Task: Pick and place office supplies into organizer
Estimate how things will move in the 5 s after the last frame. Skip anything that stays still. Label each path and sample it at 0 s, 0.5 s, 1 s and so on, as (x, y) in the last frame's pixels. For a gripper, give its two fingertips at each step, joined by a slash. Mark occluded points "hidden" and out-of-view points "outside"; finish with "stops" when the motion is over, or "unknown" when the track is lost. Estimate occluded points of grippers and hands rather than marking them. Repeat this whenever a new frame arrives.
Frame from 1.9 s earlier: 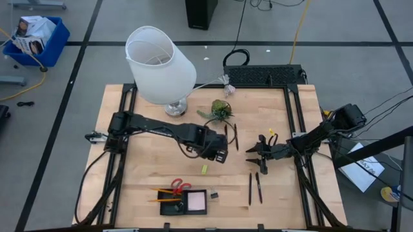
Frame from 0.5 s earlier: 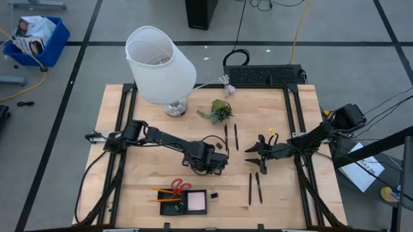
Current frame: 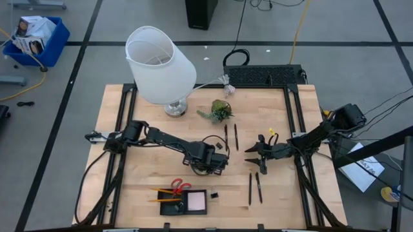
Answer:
robot's left gripper: (201, 167)/(208, 169) (203, 168)/(206, 169) (203, 168)/(206, 169) (205, 167)/(207, 168) (207, 165)/(210, 166) (210, 161)/(212, 162) (203, 173)/(205, 175) (191, 190)/(191, 193) (177, 211)/(177, 215) (173, 214)/(173, 218) (168, 207)/(169, 210)

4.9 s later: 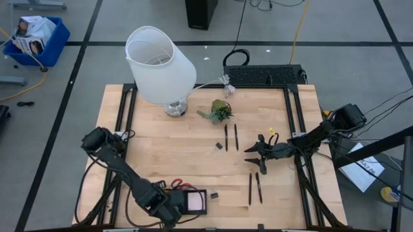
robot's left gripper: (169, 207)/(169, 210) (170, 207)/(170, 210) (172, 208)/(173, 211) (172, 207)/(173, 211) (172, 205)/(174, 214) (176, 210)/(179, 218) (177, 209)/(181, 217) (191, 220)/(192, 227) (207, 209)/(206, 215) (226, 161)/(227, 165) (225, 142)/(228, 146)

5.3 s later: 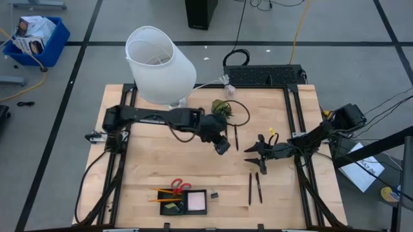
robot's left gripper: (222, 137)/(226, 143) (216, 144)/(219, 151) (217, 136)/(220, 143) (216, 142)/(221, 148) (215, 137)/(221, 146) (215, 138)/(222, 146) (214, 139)/(223, 150) stops

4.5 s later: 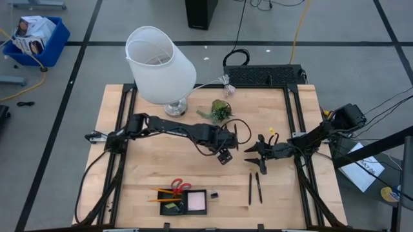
robot's left gripper: (217, 142)/(225, 153) (217, 140)/(224, 151) (219, 138)/(226, 150) (218, 141)/(224, 153) (217, 143)/(223, 154) (219, 145)/(222, 151) (219, 150)/(222, 156) (222, 153)/(225, 158) stops

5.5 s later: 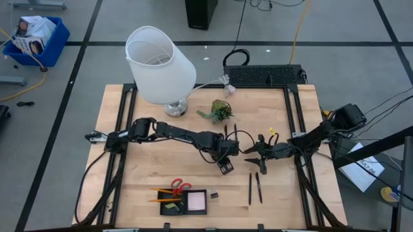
robot's left gripper: (223, 157)/(226, 162) (223, 157)/(226, 162) (224, 158)/(226, 162) (224, 158)/(226, 162) (222, 158)/(224, 163) (216, 163)/(219, 168) (208, 157)/(211, 163) (190, 161)/(190, 163) (193, 146)/(196, 153) (202, 139)/(212, 145) (192, 151)/(204, 153)

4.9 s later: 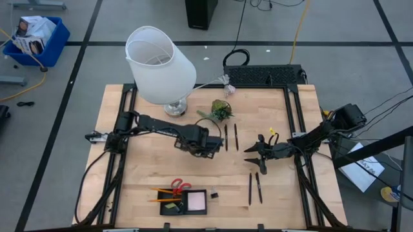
robot's left gripper: (190, 148)/(201, 152) (199, 149)/(210, 149) (193, 146)/(205, 146) (192, 145)/(203, 145) (193, 146)/(205, 145) (191, 147)/(203, 146) (193, 146)/(200, 146) (193, 148)/(200, 149) (194, 151)/(201, 152) (196, 154)/(200, 155) (193, 147)/(204, 149)

